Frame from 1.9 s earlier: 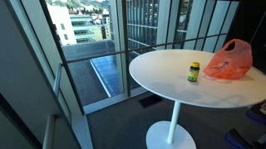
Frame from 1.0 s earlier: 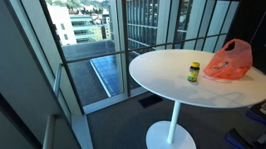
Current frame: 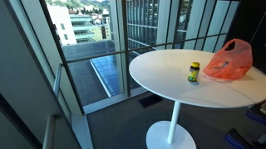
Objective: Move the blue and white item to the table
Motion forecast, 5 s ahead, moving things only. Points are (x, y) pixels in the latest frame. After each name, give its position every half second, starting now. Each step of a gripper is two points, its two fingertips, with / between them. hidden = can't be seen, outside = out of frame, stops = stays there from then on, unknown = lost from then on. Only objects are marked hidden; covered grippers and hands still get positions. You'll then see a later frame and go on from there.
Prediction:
orange plastic bag: (231, 62) (231, 62) (231, 62) (231, 62) (231, 62) (231, 62) (231, 62) (230, 63) (229, 66) (229, 67) (231, 67)
gripper: outside outside/(264, 18) outside/(264, 19) outside/(255, 25) (255, 36)/(239, 36) (246, 44)/(232, 44) (240, 49)/(226, 50) (238, 53)/(225, 54) (239, 57)/(225, 58) (247, 63)/(233, 63) (257, 64)/(241, 64)

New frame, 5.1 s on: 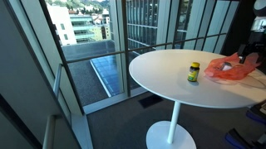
gripper: (258, 64)/(242, 64) (258, 63)/(242, 63) (251, 62)/(236, 63) (242, 61)/(228, 62) (238, 63)/(225, 64) stops

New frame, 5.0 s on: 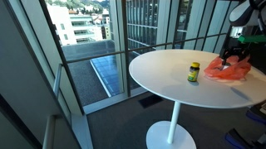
blue and white container: (223, 68) (223, 68) (224, 68) (226, 68) (227, 68) (228, 67) (228, 67) (228, 67) (229, 67) (229, 66) (228, 63)
orange plastic bag: (227, 68) (227, 69) (228, 69) (230, 69) (231, 68) (232, 67) (232, 67) (232, 67) (232, 67) (232, 66) (232, 65)
gripper: (238, 65)/(224, 65) (238, 66)/(223, 66) (239, 67)/(224, 66) (241, 67)/(226, 66) (242, 66)/(227, 65) (242, 65)/(227, 65) (241, 65)/(226, 64) (240, 65)/(226, 64) (237, 66)/(228, 66) (235, 65)/(228, 65) (233, 61)/(226, 60)

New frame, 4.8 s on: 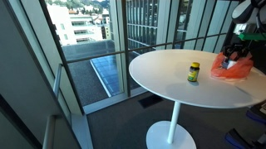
blue and white container: (229, 64) (228, 61) (227, 61) (224, 63) (221, 66) (218, 68) (219, 69) (216, 75) (214, 77) stops
orange plastic bag: (232, 65) (232, 64) (233, 62) (234, 61) stops
gripper: (234, 63)/(227, 62) (233, 58)/(226, 58) (232, 59)/(225, 58) (228, 62)/(221, 62) (224, 64)/(217, 65) (221, 65)/(215, 66) (222, 65)/(217, 67) (219, 71)/(214, 73) (217, 73)/(211, 75) (219, 68)/(209, 71) (231, 60)/(220, 62)

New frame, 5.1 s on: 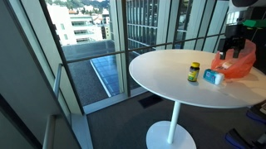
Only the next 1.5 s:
gripper: (235, 58)/(223, 60) (243, 44)/(229, 44) (256, 27)/(240, 28) (257, 27)/(242, 27)

